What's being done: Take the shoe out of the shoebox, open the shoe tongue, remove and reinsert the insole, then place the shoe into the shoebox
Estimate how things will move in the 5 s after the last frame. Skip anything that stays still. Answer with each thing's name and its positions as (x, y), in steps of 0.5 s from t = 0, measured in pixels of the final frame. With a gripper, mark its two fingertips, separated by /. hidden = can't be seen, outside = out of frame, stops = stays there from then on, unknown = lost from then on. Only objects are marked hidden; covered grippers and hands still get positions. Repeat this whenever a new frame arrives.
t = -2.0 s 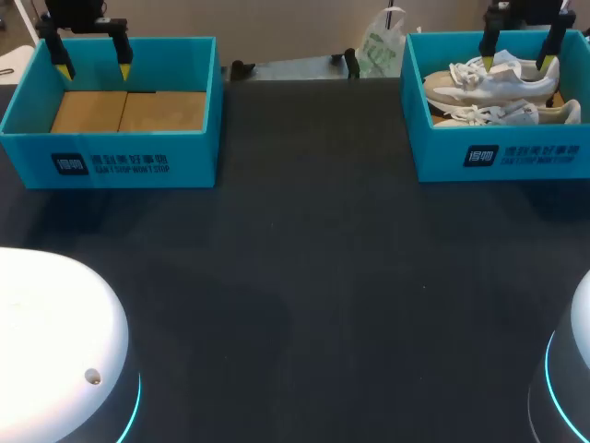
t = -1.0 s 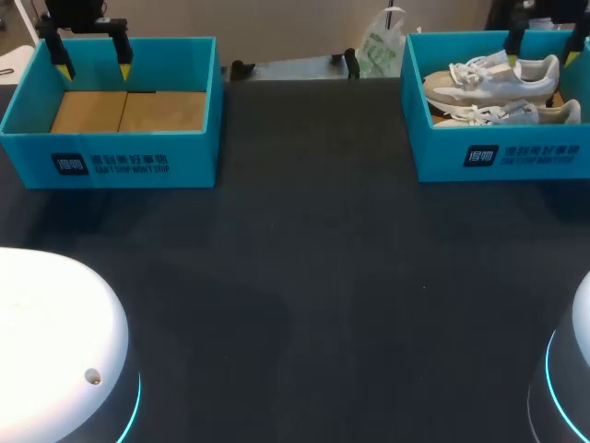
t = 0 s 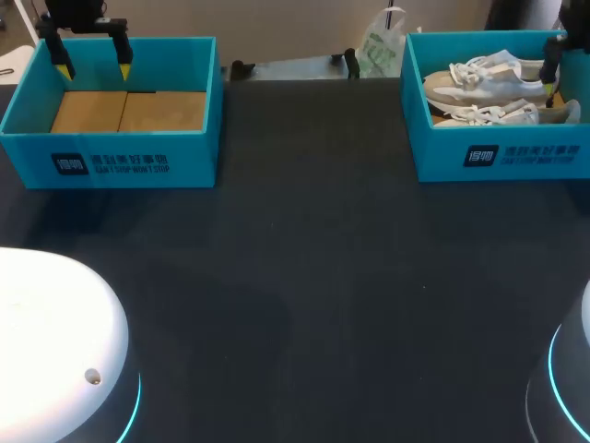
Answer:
white sneaker: (504, 125) (504, 125) (504, 125) (504, 125) (504, 125) (504, 125) (504, 125) (503, 125) (507, 117) (510, 111) (518, 87)
robot's right gripper: (549, 95)/outside (552, 106)/outside (554, 113)/outside (557, 119)/outside (557, 124)/(588, 121) (551, 129)/(588, 126) (550, 136)/(585, 134) (558, 139)/(576, 138) (568, 132)/(576, 132) (575, 124)/(582, 124) (588, 97)/outside

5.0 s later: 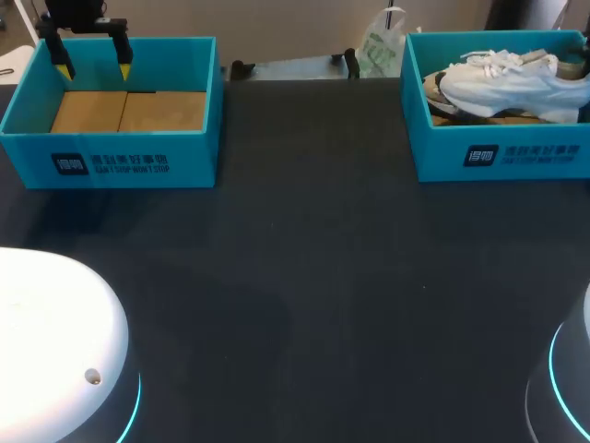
white sneaker: (518, 87) (522, 59) (512, 37) (476, 50) (449, 80) (431, 109) (394, 153) (357, 197) (325, 227) (304, 241) (286, 281)
robot's right gripper: (588, 97)/outside outside outside (562, 67)/(571, 68) (547, 85)/(557, 85) (517, 119)/(527, 118) (480, 161)/(489, 161) (471, 178)/(480, 177) (410, 230)/(419, 230) (398, 242)/(407, 242) (378, 271)/(386, 270)

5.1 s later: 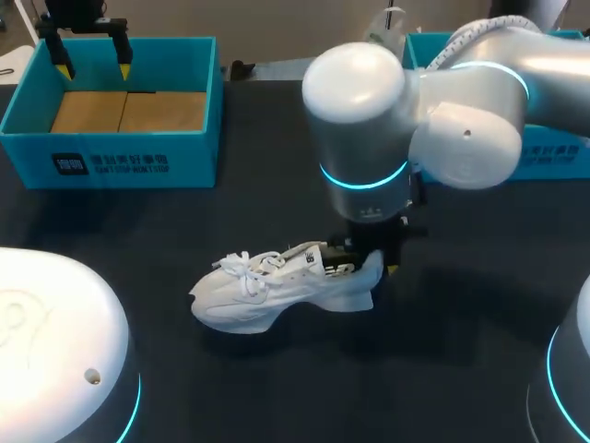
robot's right gripper: (378, 272)/(386, 271) (372, 277)/(380, 277) (371, 277)/(379, 276) (374, 281)/(381, 280) (372, 285)/(384, 284) (353, 274)/(403, 273) (359, 240)/(411, 235) (389, 230)/(431, 221) (414, 238)/(431, 223) (432, 250)/(434, 224) (431, 263)/(437, 231)

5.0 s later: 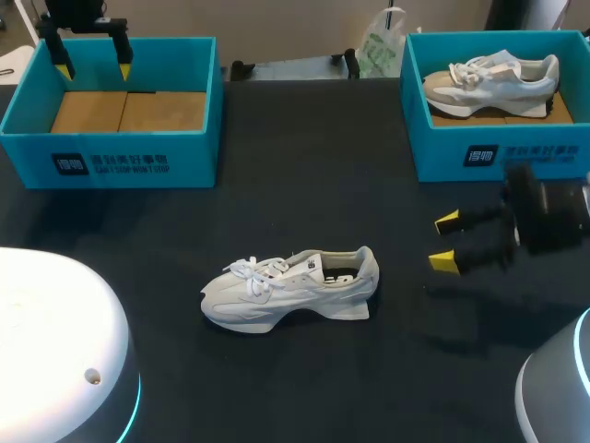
robot's right gripper: (431, 263)/(437, 231) (450, 280)/(448, 236) (450, 282)/(448, 238) (455, 286)/(456, 243) (434, 297)/(434, 254) (424, 302)/(423, 258) (404, 297)/(405, 255) (387, 295)/(386, 254) (377, 300)/(376, 258) (369, 300)/(368, 258) (360, 302)/(359, 259)

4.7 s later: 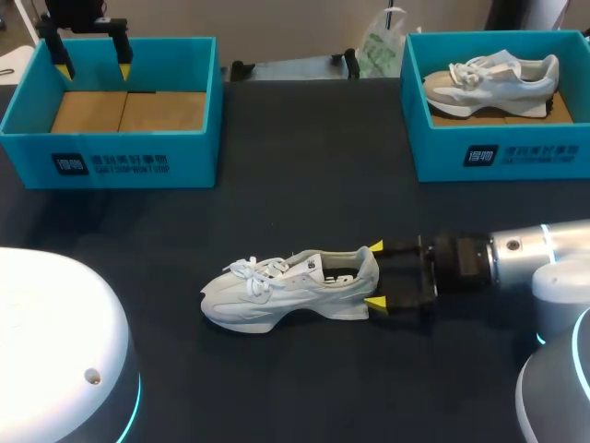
robot's left gripper: (76, 77)/(124, 77) (76, 77)/(124, 77) (76, 77)/(124, 77) (76, 77)/(124, 77) (76, 77)/(124, 77) (76, 77)/(124, 77) (76, 77)/(124, 77) (76, 77)/(124, 77) (87, 80)/(136, 79) (127, 101)/(178, 97) (137, 113)/(189, 111)
robot's right gripper: (366, 301)/(365, 259) (357, 303)/(357, 261) (350, 305)/(349, 263) (343, 309)/(341, 266) (336, 307)/(335, 265) (335, 304)/(334, 269) (337, 302)/(337, 268) stops

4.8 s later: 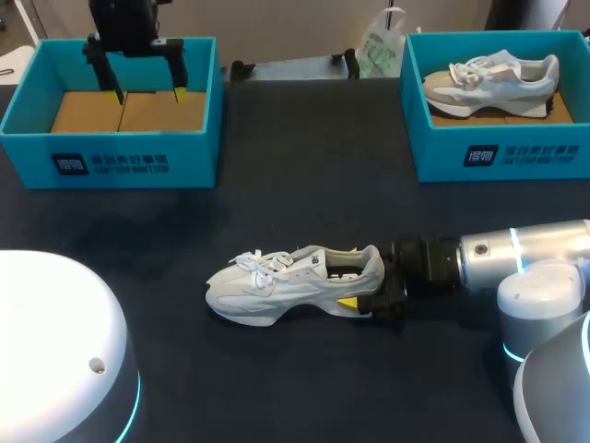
robot's left gripper: (125, 103)/(177, 100) (177, 147)/(230, 151) (209, 190)/(262, 198) (209, 192)/(263, 201) (243, 216)/(296, 226) (251, 215)/(304, 226) (269, 233)/(324, 237) (275, 237)/(329, 241) (293, 246)/(343, 248) (294, 255)/(342, 261) (290, 261)/(336, 269)

